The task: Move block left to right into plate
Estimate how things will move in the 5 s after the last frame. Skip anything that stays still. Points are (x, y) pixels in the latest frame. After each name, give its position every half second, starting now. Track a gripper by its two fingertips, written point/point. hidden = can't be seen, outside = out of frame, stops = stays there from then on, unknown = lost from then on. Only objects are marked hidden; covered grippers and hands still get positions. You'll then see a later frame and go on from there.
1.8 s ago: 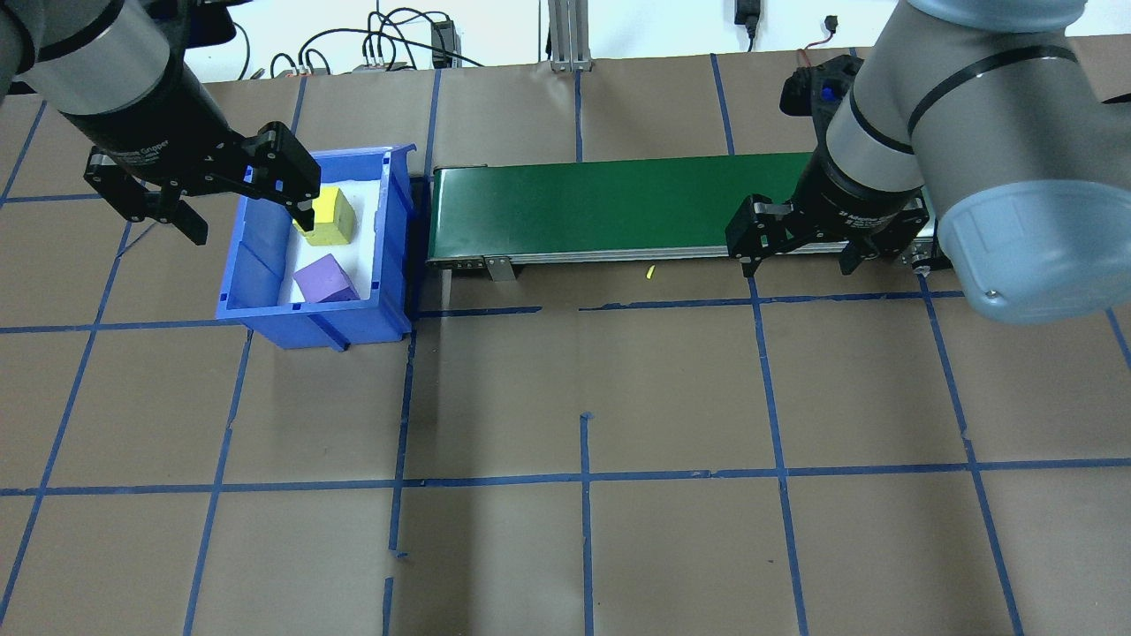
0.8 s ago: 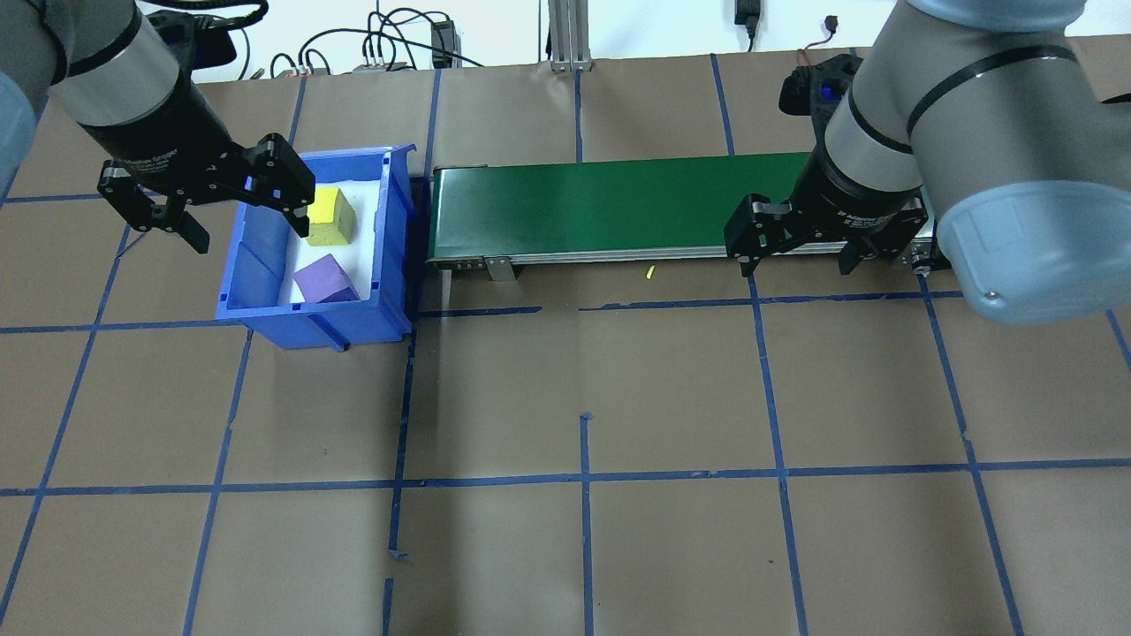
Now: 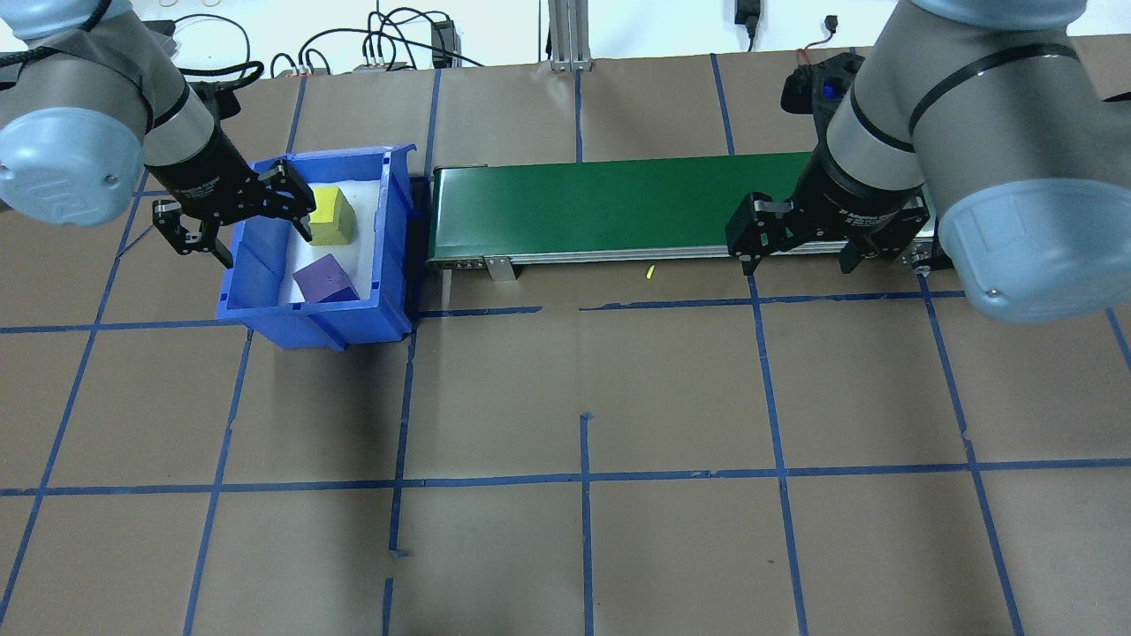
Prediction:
purple block: (325, 281) (325, 281) (325, 281) (324, 279) (317, 263) (319, 210) (399, 202) (443, 207) (458, 212) (477, 209) (503, 204)
robot's left gripper: (234, 262)/(306, 237) (262, 280)/(327, 252) (281, 292)/(339, 266) (318, 297)/(340, 288) (311, 266)/(328, 260) (299, 208)/(319, 202) (404, 197)/(424, 194) (440, 211)/(461, 210) (430, 207)/(485, 208) (421, 182)/(484, 184) (378, 162)/(445, 159)

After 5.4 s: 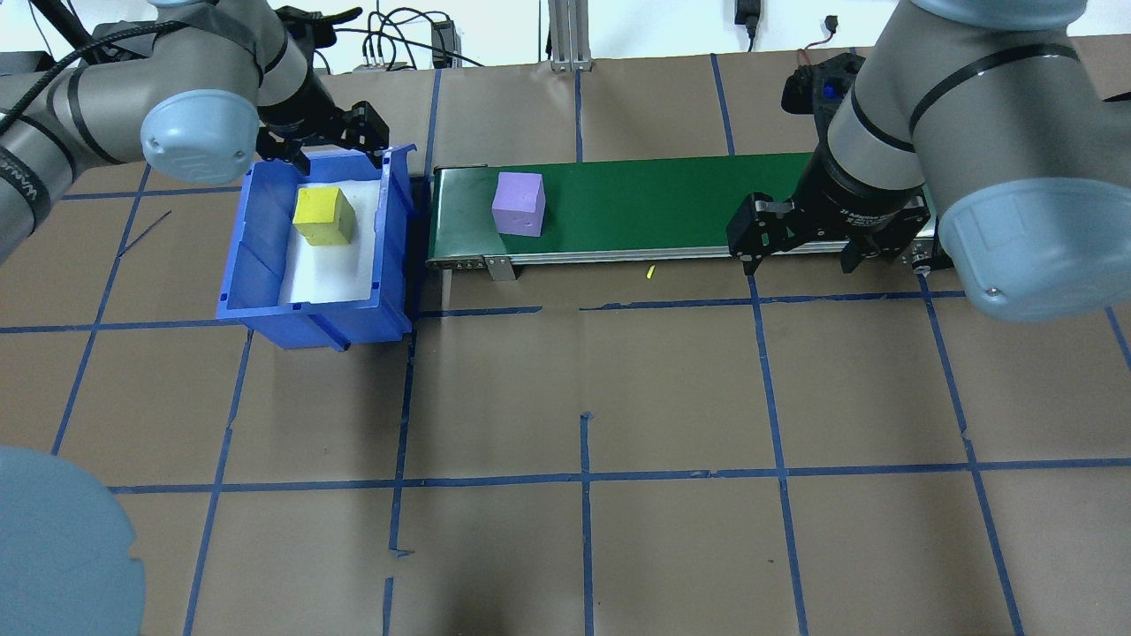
purple block: (520, 203) (537, 202) (565, 201) (588, 201) (612, 200) (635, 198) (660, 197) (682, 196) (702, 196) (728, 195) (802, 191)
yellow block: (325, 216) (325, 216) (325, 216) (322, 209) (317, 198) (313, 169) (395, 180) (445, 194) (467, 203) (488, 201) (514, 198)
robot's left gripper: (310, 170)/(377, 164) (295, 200)/(357, 194) (294, 213)/(352, 209) (322, 216)/(342, 215) (314, 199)/(328, 198) (298, 164)/(315, 162) (395, 169)/(413, 165) (449, 196)/(473, 193) (435, 196)/(497, 188) (412, 176)/(480, 167) (303, 197)/(388, 183)
robot's right gripper: (751, 266)/(841, 264) (751, 266)/(841, 264) (752, 264)/(842, 263) (762, 218)/(842, 221) (745, 162)/(806, 167) (711, 140)/(775, 150) (703, 152)/(766, 163) (701, 168)/(764, 180) (702, 168)/(764, 181) (715, 190)/(742, 196) (787, 182)/(792, 183)

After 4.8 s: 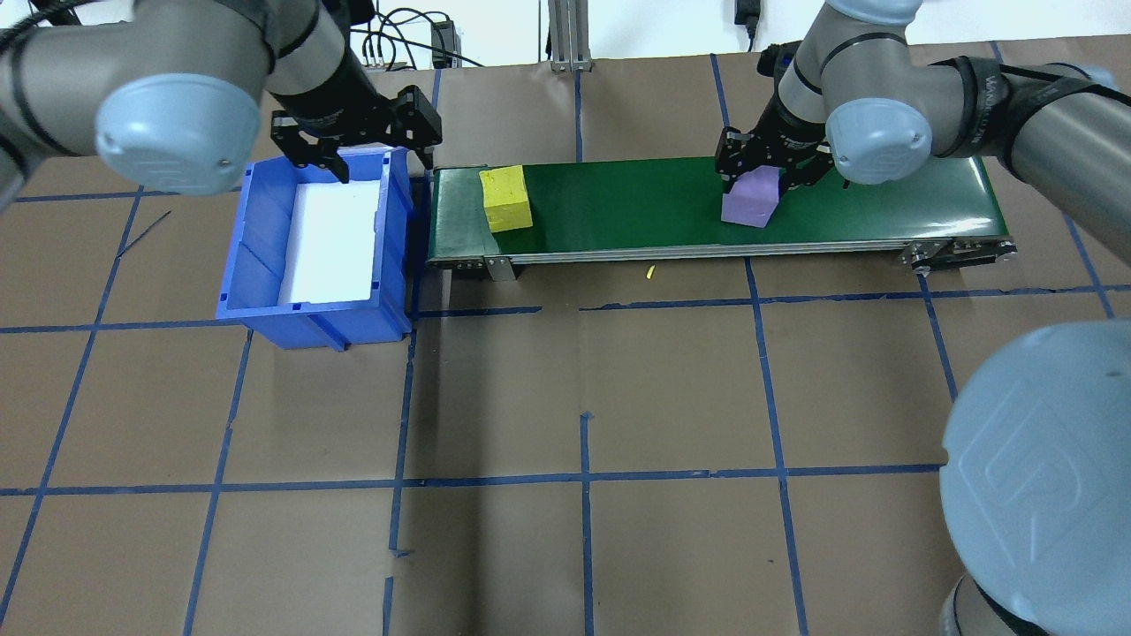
purple block: (751, 196) (887, 182) (1103, 230) hidden hidden hidden hidden hidden hidden hidden hidden
yellow block: (505, 198) (528, 198) (553, 196) (569, 196) (600, 195) (624, 193) (639, 193) (666, 191) (694, 191) (719, 189) (743, 189)
robot's left gripper: (350, 178)/(427, 165) (237, 232)/(334, 224) (229, 239)/(327, 230) (226, 238)/(323, 230) (210, 239)/(309, 230) (210, 240)/(309, 231) (205, 235)/(304, 226) (199, 237)/(299, 228) (200, 242)/(299, 233) (201, 241)/(300, 232) (193, 245)/(293, 238)
robot's right gripper: (749, 193)/(753, 193) (881, 175)/(886, 174) (1126, 227)/outside outside outside outside outside (1008, 188)/(1061, 162) (900, 141)/(952, 134) (859, 138)/(907, 147) (821, 141)/(870, 151)

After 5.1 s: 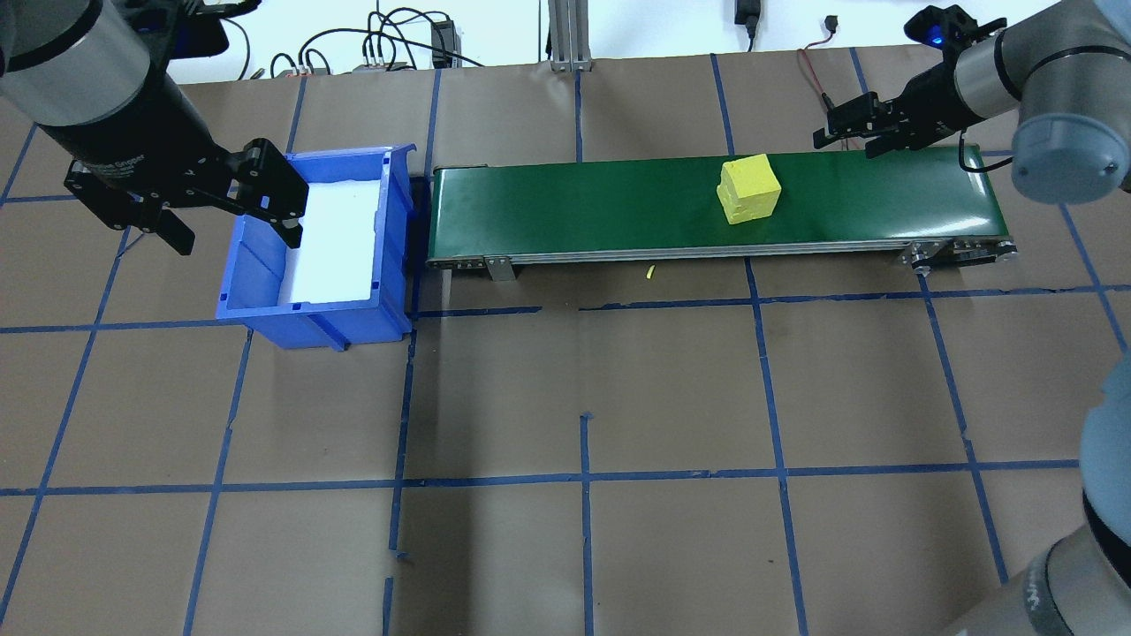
yellow block: (747, 189) (771, 187) (797, 187) (819, 188) (839, 188) (915, 196) (1105, 230) hidden hidden hidden hidden
robot's right gripper: (818, 141)/(867, 152) (810, 148)/(858, 158) (808, 152)/(856, 162) (805, 169)/(852, 179) (829, 196)/(846, 198) (895, 181)/(916, 179) (1102, 241)/outside outside outside outside outside

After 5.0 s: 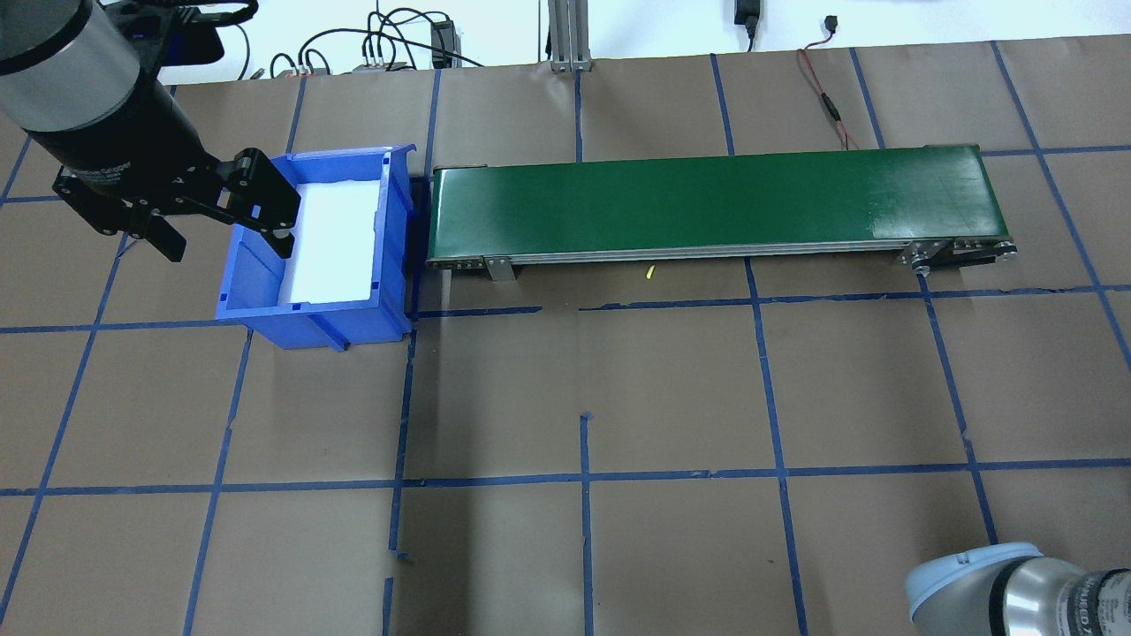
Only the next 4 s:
robot's right gripper: outside outside (1092, 281)/outside (931, 236)/(1015, 229) (867, 197)/(964, 194) (827, 208)/(923, 199) (797, 213)/(890, 202) stops

